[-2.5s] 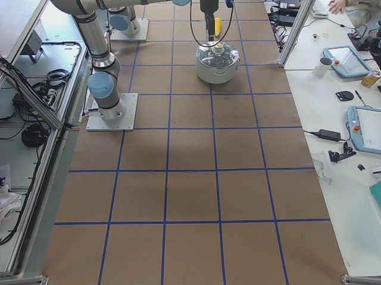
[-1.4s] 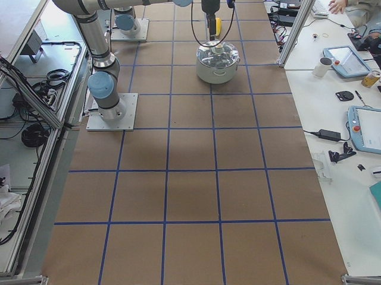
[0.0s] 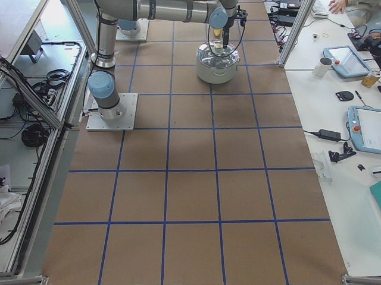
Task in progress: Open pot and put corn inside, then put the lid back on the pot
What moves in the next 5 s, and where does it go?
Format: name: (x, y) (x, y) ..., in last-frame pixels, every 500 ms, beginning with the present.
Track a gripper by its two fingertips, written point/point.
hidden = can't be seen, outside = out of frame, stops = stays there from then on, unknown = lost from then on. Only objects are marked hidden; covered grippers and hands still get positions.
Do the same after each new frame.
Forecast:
glass pot lid: (218, 54) (218, 54) (218, 54) (218, 53) (218, 52) (218, 51) (219, 47) (219, 60) (218, 76) (218, 90) (218, 91)
yellow corn cob: (218, 26) hidden hidden hidden hidden hidden hidden hidden hidden (220, 41) (219, 48)
robot's left gripper: (212, 22)/(224, 24) (213, 24)/(224, 26) (212, 26)/(223, 29) (218, 27)/(223, 28) (217, 23)/(222, 23) (218, 13)/(222, 14) (220, 13)/(224, 13) (222, 19)/(227, 19) (221, 32)/(226, 31) (219, 42)/(224, 40) (216, 51)/(222, 51)
robot's right gripper: (225, 37)/(225, 48) (223, 42)/(221, 53) (221, 44)/(219, 55) (220, 46)/(219, 55) (220, 49)/(219, 54) (221, 46)/(220, 52) (221, 41)/(220, 47) (223, 50)/(224, 56) (221, 71)/(224, 79) (219, 80)/(222, 89) (219, 81)/(222, 89)

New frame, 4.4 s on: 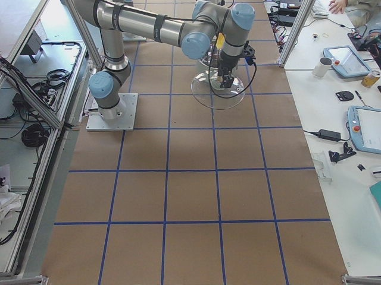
glass pot lid: (218, 90) (218, 91) (217, 91) (218, 81) (218, 71) (218, 62) (218, 54) stops
yellow corn cob: (220, 40) (219, 47) (218, 53) (219, 56) (220, 59) stops
robot's left gripper: (219, 40)/(224, 39) (217, 50)/(222, 49) (216, 51)/(226, 49) (215, 46)/(229, 43) (223, 32)/(235, 30) (228, 15)/(236, 16) (223, 1)/(228, 6) outside stops
robot's right gripper: (220, 80)/(222, 88) (219, 81)/(222, 89) (219, 80)/(222, 89) (219, 77)/(221, 86) (220, 62)/(221, 69) (224, 48)/(224, 54) (223, 43)/(224, 49) (221, 44)/(221, 50) stops

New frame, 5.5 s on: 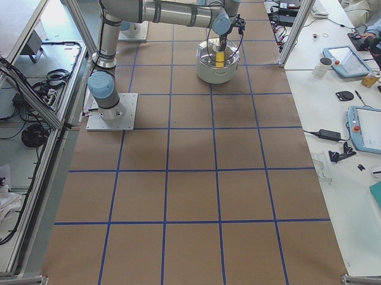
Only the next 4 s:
robot's right gripper: (220, 46)/(220, 53) (220, 47)/(220, 53) (220, 47)/(220, 53) (220, 45)/(220, 55) (220, 38)/(222, 50) (213, 36)/(217, 48) (207, 33)/(210, 45) stops

